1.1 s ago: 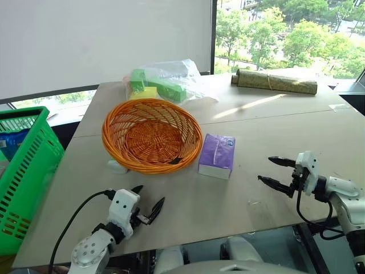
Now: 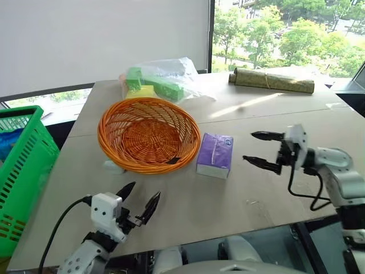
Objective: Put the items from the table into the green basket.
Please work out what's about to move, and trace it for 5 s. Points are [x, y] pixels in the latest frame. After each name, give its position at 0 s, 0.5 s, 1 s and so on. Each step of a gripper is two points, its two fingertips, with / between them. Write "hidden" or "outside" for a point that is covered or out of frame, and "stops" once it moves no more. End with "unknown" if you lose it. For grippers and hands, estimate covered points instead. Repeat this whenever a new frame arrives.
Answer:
orange wicker basket: [149, 135] [162, 131] [169, 124] [207, 110] [284, 94] [296, 107] [297, 109] [299, 109] [305, 112] [310, 115] [312, 117]
green and blue tube: [124, 152] [136, 145] [142, 142] [143, 141] [135, 143] [126, 146] [129, 145] [132, 146] hidden hidden hidden
purple tissue pack: [215, 156] [225, 158] [230, 158] [231, 158] [226, 156] [219, 155] [220, 155] [221, 155] [224, 156] [228, 157] [230, 158]
left gripper: [135, 182]/[160, 192] [104, 187]/[135, 196] [106, 191]/[138, 203] [127, 169]/[157, 185] [168, 124]/[193, 147] [159, 124]/[183, 141] [134, 136]/[156, 145] [119, 152]/[138, 157] outside outside outside
right gripper: [251, 134]/[242, 157] [184, 132]/[176, 159] [185, 140]/[179, 154] [214, 130]/[209, 139] [276, 108]/[273, 116] [265, 100]/[255, 116] [241, 103]/[231, 128] [226, 121]/[222, 149] [213, 109]/[210, 139] [200, 98]/[197, 129] [210, 103]/[206, 132]

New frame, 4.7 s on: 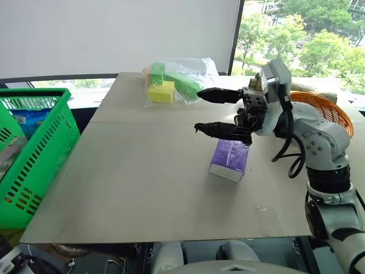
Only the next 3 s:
orange wicker basket: [311, 117] [312, 116] [304, 114] [290, 110] [286, 107] [302, 111] [313, 117]
purple tissue pack: [229, 158] [230, 158] [225, 157] [217, 156] [159, 113] hidden hidden
left gripper: outside [94, 112]/[130, 118] [134, 129]/[162, 135] [200, 157]/[214, 163] [145, 119]/[155, 122] outside outside
right gripper: [197, 94]/[194, 126] [220, 109]/[214, 136] [241, 126]/[234, 150] [261, 145]/[253, 168] [237, 126]/[230, 152] [206, 104]/[202, 134] [195, 98]/[192, 129]

